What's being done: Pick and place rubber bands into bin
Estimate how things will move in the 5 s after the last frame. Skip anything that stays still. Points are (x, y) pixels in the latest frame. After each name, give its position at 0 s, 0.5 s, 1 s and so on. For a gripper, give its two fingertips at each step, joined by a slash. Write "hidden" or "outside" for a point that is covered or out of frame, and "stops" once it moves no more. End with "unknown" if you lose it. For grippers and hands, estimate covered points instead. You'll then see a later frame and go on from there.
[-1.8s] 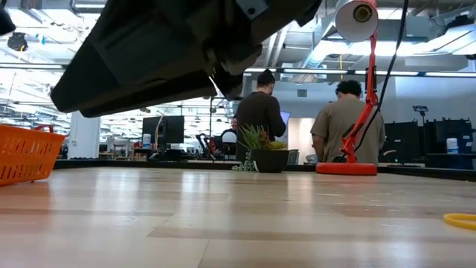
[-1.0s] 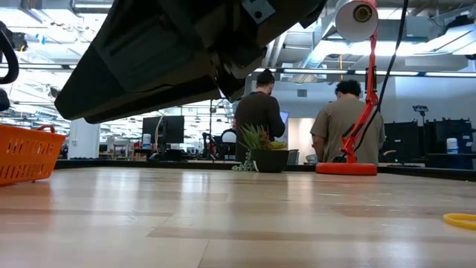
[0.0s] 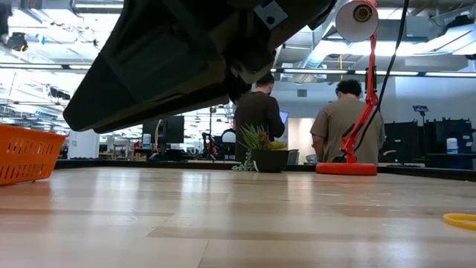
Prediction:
yellow rubber band: (467, 221) (467, 221) (467, 221) (467, 221) (467, 221) (467, 221) (467, 221) (342, 123) (207, 77) (202, 63) (167, 46)
robot's left gripper: outside outside (65, 29)/(53, 21) (94, 16)/(81, 5) (125, 59)/(118, 58) (143, 53)/(132, 54) (145, 48)/(132, 47) (153, 30)/(137, 21) (161, 0)/outside (166, 39)/(153, 32) (155, 40)/(147, 36)
robot's right gripper: (75, 127)/(93, 130) (77, 128)/(95, 131) (301, 113)/(300, 122) outside outside outside outside (296, 82)/(296, 82) (184, 33)/(184, 33) (156, 13)/(156, 13) (153, 7)/(153, 7)

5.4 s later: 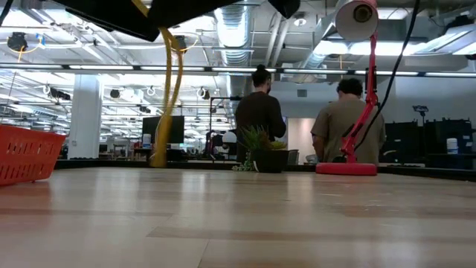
yellow rubber band: (162, 80) (187, 78) (197, 80) (175, 79) (165, 96) (143, 114) (80, 107) (19, 100) (7, 119) (7, 129) (7, 129)
robot's left gripper: (155, 34)/(151, 31) (147, 49)/(132, 42) (153, 46)/(137, 37) (145, 43)/(125, 31) (149, 32)/(127, 19) (122, 97)/(120, 97) (93, 13)/(93, 13) (21, 54)/(21, 54) outside outside outside
robot's right gripper: (158, 25)/(158, 25) (182, 46)/(182, 46) (179, 53)/(179, 53) (167, 60)/(167, 60) (163, 64)/(163, 64) (162, 63)/(164, 65) (156, 55)/(171, 66) stops

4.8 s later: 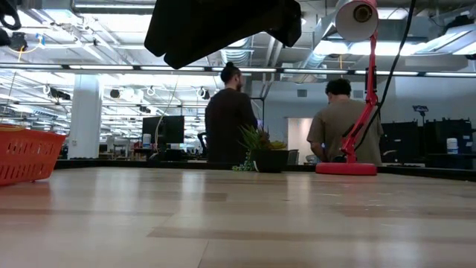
yellow rubber band: (7, 129) (7, 129) (7, 129) (7, 129) (8, 128) (10, 126) (14, 126) (17, 125) (18, 125) (13, 123) (4, 124)
robot's left gripper: outside outside outside outside outside outside outside outside (0, 126)/outside (5, 120)/(0, 120) (5, 130)/(2, 130)

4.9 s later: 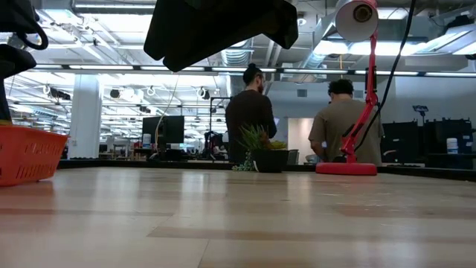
robot's left gripper: (5, 129)/(2, 129) (29, 105)/(26, 105) outside outside (61, 9)/(58, 6) outside outside (82, 19)/(80, 16) (97, 45)/(95, 43) stops
robot's right gripper: (155, 59)/(170, 69) (156, 62)/(170, 71) (195, 27)/(205, 48) outside outside outside outside (410, 10)/(398, 19) (420, 88)/(409, 94) (418, 78)/(410, 88) (425, 47)/(412, 55)

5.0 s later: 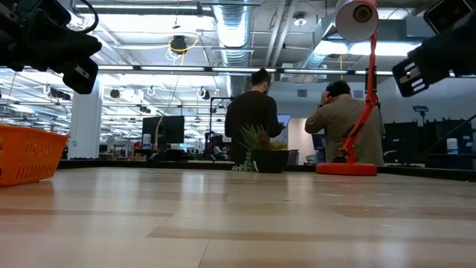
robot's right gripper: (425, 47)/(412, 55) (424, 37)/(411, 46) (425, 36)/(411, 45) (437, 37)/(423, 46) (432, 42)/(419, 50) stops

